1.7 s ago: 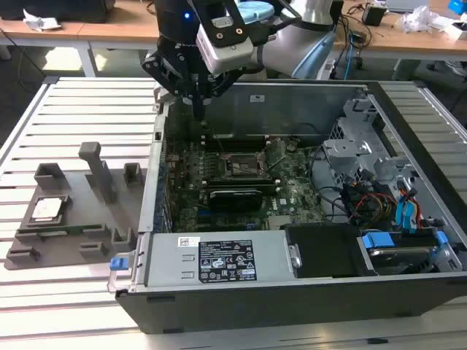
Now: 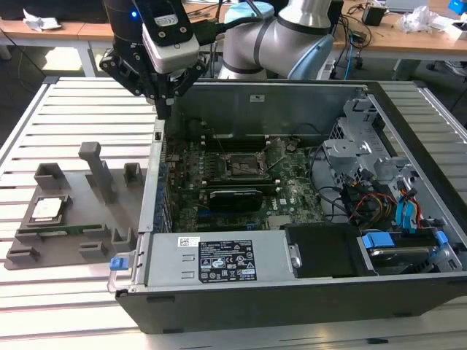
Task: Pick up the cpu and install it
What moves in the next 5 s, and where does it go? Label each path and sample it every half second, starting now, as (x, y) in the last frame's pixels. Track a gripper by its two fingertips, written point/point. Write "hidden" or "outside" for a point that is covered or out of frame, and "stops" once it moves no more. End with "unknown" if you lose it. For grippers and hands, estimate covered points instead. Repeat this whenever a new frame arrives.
gripper: (166, 119)/(165, 119) (159, 119)/(159, 119) (154, 119)/(154, 119) (149, 119)/(149, 119) (143, 119)/(143, 119) (136, 119)/(136, 119) (130, 119)/(130, 119) (125, 119)/(125, 119) (122, 119)/(121, 119) (118, 119)/(118, 119) (114, 119)/(114, 119)

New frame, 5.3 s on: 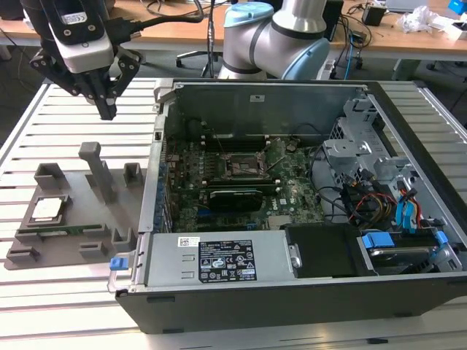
gripper: (112, 119)/(111, 119) (108, 119)/(108, 119) (101, 120)/(101, 120) (95, 120)/(94, 120) (90, 120)/(90, 120) (86, 120)/(86, 120) (81, 120)/(80, 120) (73, 120)/(72, 120) (63, 120)/(63, 120) (57, 120)/(57, 120) (50, 120)/(50, 120)

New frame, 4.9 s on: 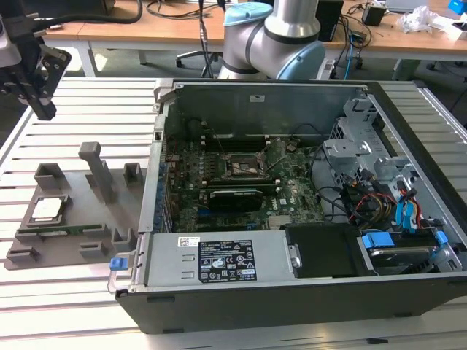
gripper: (52, 120)/(51, 120) (44, 120)/(44, 120) (39, 120)/(38, 120) (32, 120)/(31, 120) (25, 120)/(25, 120) (20, 120)/(19, 120) (15, 120)/(14, 120) (10, 121)/(9, 121) (4, 121)/(4, 121) stops

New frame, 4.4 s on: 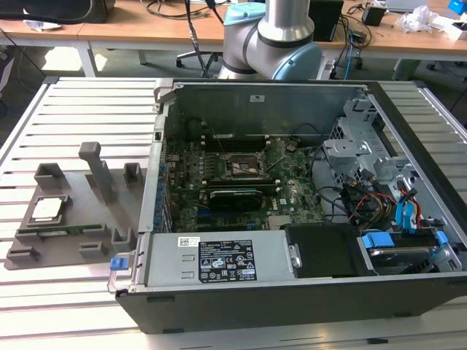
gripper: (3, 119)/(3, 119) (2, 119)/(2, 119) (2, 119)/(2, 119) (2, 119)/(2, 119) (2, 119)/(2, 119) (13, 119)/outside (18, 118)/outside (15, 123)/outside (17, 124)/outside (19, 127)/outside (20, 129)/outside

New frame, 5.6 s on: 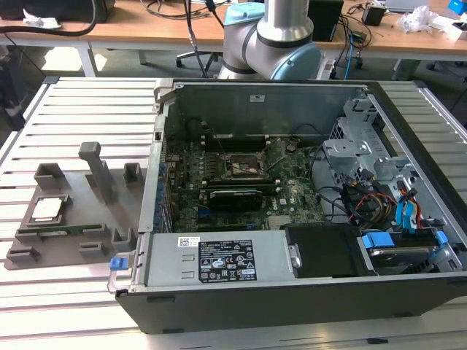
gripper: (21, 131)/outside (22, 132)/outside (23, 134)/outside (24, 135)/outside (25, 136)/outside (26, 138)/outside (27, 139)/outside (28, 141)/outside (30, 143)/outside (31, 145)/outside (32, 147)/outside

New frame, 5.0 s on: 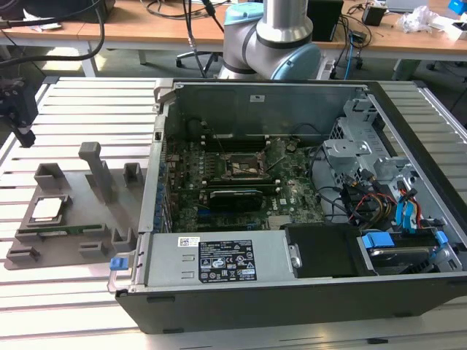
gripper: (32, 147)/outside (33, 149)/outside (34, 150)/(0, 151) (35, 152)/(2, 152) (36, 154)/(3, 154) (37, 155)/(5, 156) (39, 157)/(6, 157) (39, 159)/(7, 159) (40, 160)/(8, 160) (42, 162)/(10, 163) (43, 164)/(11, 164)

